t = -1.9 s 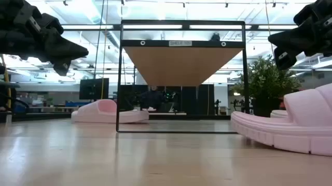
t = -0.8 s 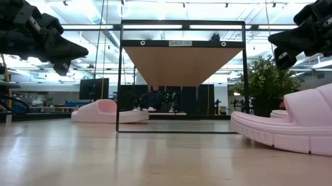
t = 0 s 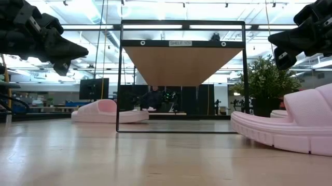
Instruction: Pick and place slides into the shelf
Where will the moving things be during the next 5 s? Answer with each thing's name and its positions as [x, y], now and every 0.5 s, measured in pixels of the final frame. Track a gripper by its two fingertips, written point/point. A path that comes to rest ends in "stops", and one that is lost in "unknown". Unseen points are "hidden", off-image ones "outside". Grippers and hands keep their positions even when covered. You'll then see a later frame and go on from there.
left gripper: [88, 51]/[88, 53] [88, 51]/[88, 53] [88, 51]/[88, 53] [88, 51]/[88, 53] [88, 51]/[88, 53] [88, 51]/[88, 53] [88, 50]/[88, 53] [90, 45]/[90, 48] [92, 38]/[92, 42] [93, 31]/[93, 36] [100, 20]/[99, 28]
right gripper: [268, 37]/[269, 40] [268, 37]/[269, 40] [268, 37]/[269, 40] [268, 37]/[269, 40] [268, 37]/[269, 40] [268, 37]/[269, 40] [268, 37]/[269, 40] [265, 36]/[266, 39] [260, 38]/[260, 40] [261, 31]/[261, 33] [284, 9]/[282, 16]

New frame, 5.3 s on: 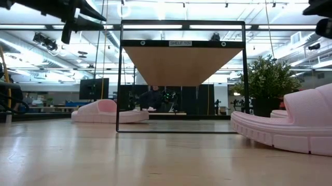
left gripper: [106, 20]/[104, 27] [106, 9]/[104, 16] [105, 15]/[103, 22] [105, 15]/[103, 22] [103, 31]/[98, 36] [101, 47]/[92, 52] [103, 73]/[93, 78] [99, 89]/[90, 94] [98, 98]/[89, 102] [99, 100]/[91, 104] [100, 103]/[92, 106]

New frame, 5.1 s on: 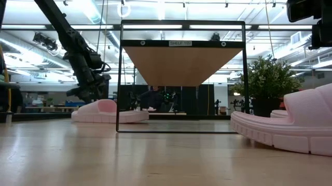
pink slide sandal: hidden hidden hidden hidden [107, 105] [113, 78] [128, 41] [148, 10] [167, 5] [162, 20] [176, 9]
left gripper: [101, 103]/[92, 106] [102, 103]/[94, 108] [103, 103]/[96, 108] [106, 100]/[99, 106] [108, 97]/[101, 103] [112, 68]/[106, 75] [123, 30]/[118, 36] [140, 5]/[135, 8] [151, 0]/[146, 0] [142, 0]/[136, 4] [145, 0]/[140, 0]

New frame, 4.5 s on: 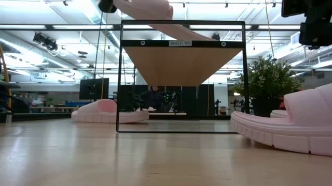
pink slide sandal: [162, 20] [176, 9] [174, 10] [167, 18] [160, 27] [156, 33] [158, 33] [162, 32] [162, 35] [161, 36] [159, 36]
left gripper: [142, 0]/[136, 4] [145, 0]/[140, 0] [143, 0]/[138, 0] [139, 6]/[133, 10] [135, 12]/[129, 19] [134, 16]/[128, 26] [137, 14]/[130, 25] [138, 13]/[132, 24] [139, 17]/[132, 29] [144, 17]/[131, 32] [150, 15]/[130, 35]

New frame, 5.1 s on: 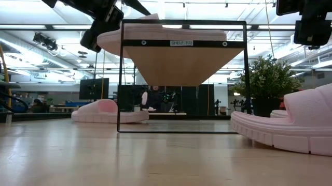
left gripper: [151, 15]/[130, 36] [145, 16]/[123, 37] [142, 16]/[120, 38] [132, 16]/[111, 38] [109, 24]/[93, 47] [91, 40]/[74, 58] [85, 58]/[66, 69] [88, 62]/[70, 71] [97, 67]/[80, 75] [106, 70]/[91, 78] [110, 68]/[95, 77]

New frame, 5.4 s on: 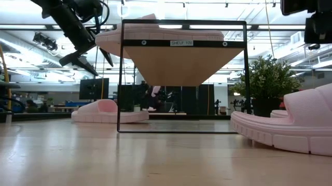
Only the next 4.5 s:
pink slide sandal: [301, 123] [301, 123] [301, 123] [301, 123] [301, 123] [301, 123] [299, 123] [297, 121] [309, 89] [319, 42]
left gripper: [113, 67]/[99, 76] [113, 67]/[99, 76] [113, 67]/[99, 76] [113, 66]/[99, 76] [115, 65]/[101, 75] [117, 62]/[104, 73] [119, 60]/[106, 71] [120, 59]/[107, 71] [121, 57]/[107, 70] [124, 53]/[111, 67]

